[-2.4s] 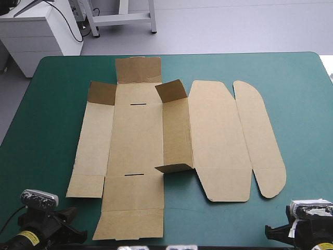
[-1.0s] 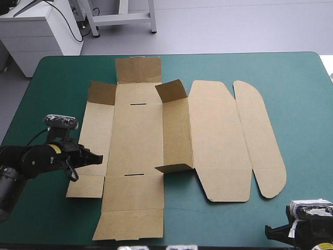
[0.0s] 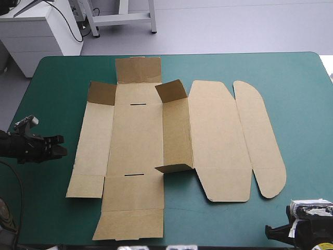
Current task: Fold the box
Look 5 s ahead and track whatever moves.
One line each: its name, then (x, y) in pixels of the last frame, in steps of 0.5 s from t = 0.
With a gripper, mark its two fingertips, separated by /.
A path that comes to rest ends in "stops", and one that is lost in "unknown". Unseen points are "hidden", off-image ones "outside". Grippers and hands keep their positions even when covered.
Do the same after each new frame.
brown cardboard box: (173, 146) (173, 146) (174, 146) (174, 146) (173, 137) (177, 139) (192, 155) (201, 157) (222, 154) stops
left gripper: (62, 156)/(67, 152) (80, 159)/(89, 151) (92, 158)/(103, 151) (96, 155)/(101, 151) (97, 138)/(99, 135) (112, 102)/(115, 102) (150, 84)/(151, 87) (174, 82)/(174, 85) (188, 94)/(189, 97) (191, 97)/(192, 100) (191, 97)/(191, 101)
right gripper: (288, 207)/(310, 208) (288, 206)/(310, 207) (288, 206)/(310, 207) (288, 206)/(310, 207) (288, 206)/(310, 207) (288, 206)/(310, 207) (288, 206)/(310, 207) (288, 206)/(310, 207) (288, 206)/(310, 207) (287, 206)/(309, 207) (299, 141)/(315, 142)

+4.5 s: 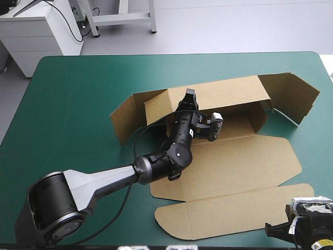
right gripper: (287, 206)/(309, 207) (300, 134)/(315, 135) (298, 70)/(307, 70) (284, 71)/(289, 71) (275, 75)/(279, 76) (275, 79)/(278, 80) (272, 96)/(274, 97) (265, 106)/(267, 108) (263, 115)/(266, 115) (261, 118)/(267, 114) (250, 113)/(260, 107)

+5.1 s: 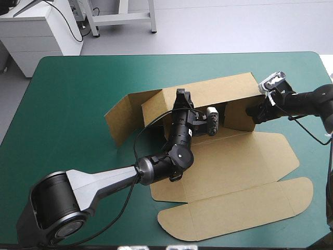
brown cardboard box: (215, 153) (214, 152) (210, 153) (211, 154) (214, 155) (214, 156) (213, 161) (210, 165) (201, 168) (197, 169) (196, 167)
left gripper: (186, 95)/(187, 98) (184, 94)/(185, 97) (184, 94)/(184, 98) (187, 96)/(188, 105) (194, 105)/(195, 118) (192, 113)/(196, 124) (154, 100)/(168, 109) (112, 88)/(132, 95) (58, 78)/(75, 80) (29, 82)/(42, 82) (27, 90)/(35, 90)
right gripper: (246, 111)/(258, 106) (246, 102)/(253, 101) (247, 106)/(251, 106) (248, 108)/(252, 108) (249, 108)/(253, 108) (250, 108)/(253, 108) (250, 111)/(254, 111) (250, 114)/(253, 114) (247, 118)/(250, 118) (242, 120)/(245, 120) (237, 114)/(240, 114)

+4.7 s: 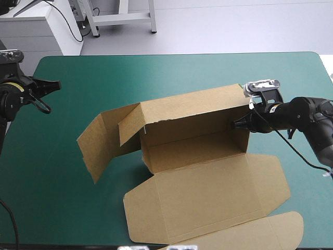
brown cardboard box: (197, 169) (195, 165) (193, 159) (192, 152) (191, 149) (191, 149) (191, 149) (193, 149) (195, 149) (198, 146) (194, 130)
left gripper: (24, 86)/(34, 86) (29, 92)/(36, 93) (32, 96)/(38, 97) (33, 98)/(39, 99) (33, 99)/(39, 100) (34, 100)/(40, 101) (34, 100)/(40, 101) (31, 104)/(38, 105) (27, 109)/(34, 109) (30, 113)/(34, 112) (49, 103)/(52, 101)
right gripper: (240, 120)/(243, 120) (234, 111)/(237, 111) (228, 110)/(234, 110) (231, 94)/(243, 94) (232, 84)/(246, 84) (229, 92)/(240, 91) (226, 100)/(234, 99) (228, 100)/(234, 99) (230, 98)/(235, 97) (236, 94)/(240, 93) (247, 79)/(251, 78)

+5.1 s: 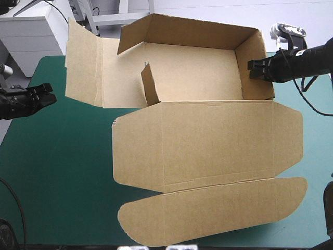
brown cardboard box: (191, 126) (175, 117) (168, 121) (162, 125) (161, 128) (161, 130) (155, 136) (154, 139) (156, 140) (159, 141) (162, 147)
left gripper: (55, 99)/(57, 98) (65, 85)/(66, 83) (73, 86)/(74, 84) (81, 88)/(83, 86) (85, 87)/(86, 85) (87, 87)/(87, 84) (87, 89)/(87, 86) (89, 94)/(89, 90) (94, 100)/(94, 96) (99, 106)/(100, 102) (101, 115)/(106, 110)
right gripper: (250, 75)/(253, 74) (240, 68)/(244, 67) (225, 70)/(229, 69) (210, 73)/(214, 72) (204, 75)/(207, 74) (198, 77)/(202, 76) (189, 79)/(192, 78) (185, 81)/(189, 80) (186, 83)/(189, 82) (186, 85)/(190, 84) (184, 91)/(188, 90)

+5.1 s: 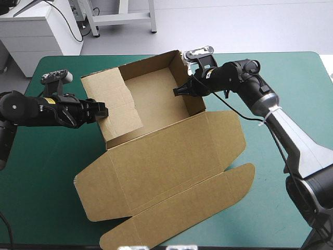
brown cardboard box: (163, 148) (164, 150) (162, 153) (155, 152) (160, 161) (166, 171) (176, 179) stops
left gripper: (102, 117)/(108, 112) (95, 115)/(106, 110) (90, 120)/(101, 118) (85, 112)/(93, 111) (106, 111)/(112, 111) (127, 110)/(132, 110) (134, 121)/(139, 122) (136, 126)/(141, 127) (136, 126)/(142, 127) (131, 121)/(151, 127) (131, 107)/(148, 113)
right gripper: (184, 92)/(187, 91) (183, 94)/(187, 93) (183, 97)/(186, 96) (186, 96)/(189, 95) (202, 114)/(206, 114) (218, 132)/(222, 133) (223, 138)/(227, 138) (223, 139)/(227, 139) (222, 139)/(227, 139) (220, 136)/(237, 136) (219, 123)/(237, 122)

